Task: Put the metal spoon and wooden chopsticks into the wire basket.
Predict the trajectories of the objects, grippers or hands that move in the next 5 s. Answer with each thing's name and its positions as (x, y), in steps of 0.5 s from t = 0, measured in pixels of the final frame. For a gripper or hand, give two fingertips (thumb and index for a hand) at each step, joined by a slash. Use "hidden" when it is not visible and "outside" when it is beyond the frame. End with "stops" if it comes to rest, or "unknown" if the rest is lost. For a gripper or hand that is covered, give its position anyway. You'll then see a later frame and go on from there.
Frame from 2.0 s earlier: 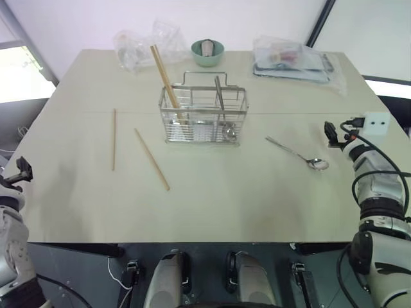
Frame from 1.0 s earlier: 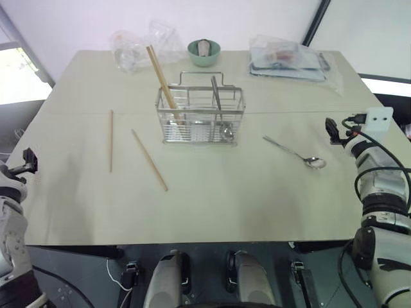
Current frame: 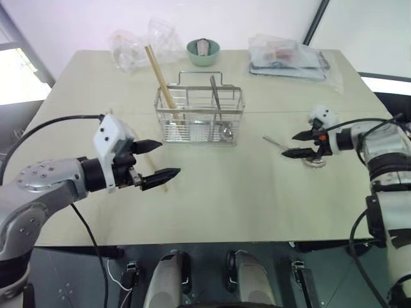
metal spoon: (299, 155) (293, 120) (286, 76) (259, 44) (221, 61) (227, 98) (232, 106) (233, 106) (235, 106) stops
wooden chopstick: (110, 141) hidden hidden (110, 141) (110, 141) (110, 141) (111, 141) (112, 141) (111, 140) (110, 139) (120, 75)
left gripper: (180, 169)/(162, 144) (184, 157)/(165, 130) (186, 143)/(166, 114) (187, 116)/(165, 89) (187, 115)/(164, 89) (184, 114)/(160, 86) (136, 92)/(107, 80) (76, 113)/(52, 106) (96, 124)/(83, 121) (112, 133)/(108, 132) (118, 57)/(113, 57)
right gripper: (281, 153)/(292, 138) (278, 117)/(287, 106) (277, 67)/(283, 61) (254, 30)/(258, 28) (216, 55)/(220, 53) (213, 58)/(231, 60) (253, 51)/(266, 44) (260, 124)/(255, 98) (259, 131)/(256, 104) (257, 135)/(258, 109) (256, 130)/(257, 106)

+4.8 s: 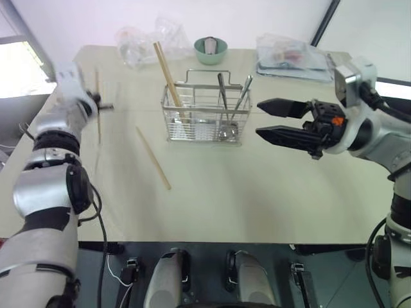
wooden chopstick: (98, 106) (153, 29) (166, 40) (171, 48) (168, 64) (171, 86) (173, 86) stops
wooden chopstick: (153, 158) (153, 158) (154, 158) (155, 158) (155, 158) (155, 158) (156, 158) (157, 158) (159, 127) (164, 51) (180, 51)
left gripper: (100, 96)/(95, 95) (145, 0)/(139, 0) (165, 22)/(159, 22) (174, 35)/(168, 35) (175, 38)/(157, 35) (180, 46)/(144, 42) (166, 94)/(136, 92) (153, 136)/(132, 136) (150, 106)/(145, 106) (154, 30)/(149, 30) (178, 10)/(168, 12)
right gripper: (256, 131)/(256, 105) (256, 128)/(259, 106) (261, 122)/(264, 102) (265, 118)/(269, 99) (268, 114)/(272, 98) (270, 111)/(273, 97) (263, 117)/(267, 101) (257, 122)/(261, 106) (258, 122)/(263, 106) (259, 120)/(264, 105) (263, 117)/(269, 103)
human hand: outside (401, 91)/(394, 87) outside outside (407, 116)/(401, 111) (403, 112)/(397, 106) (404, 112)/(398, 107) (405, 112)/(399, 107) outside (408, 113)/(403, 108) (409, 112)/(404, 107)

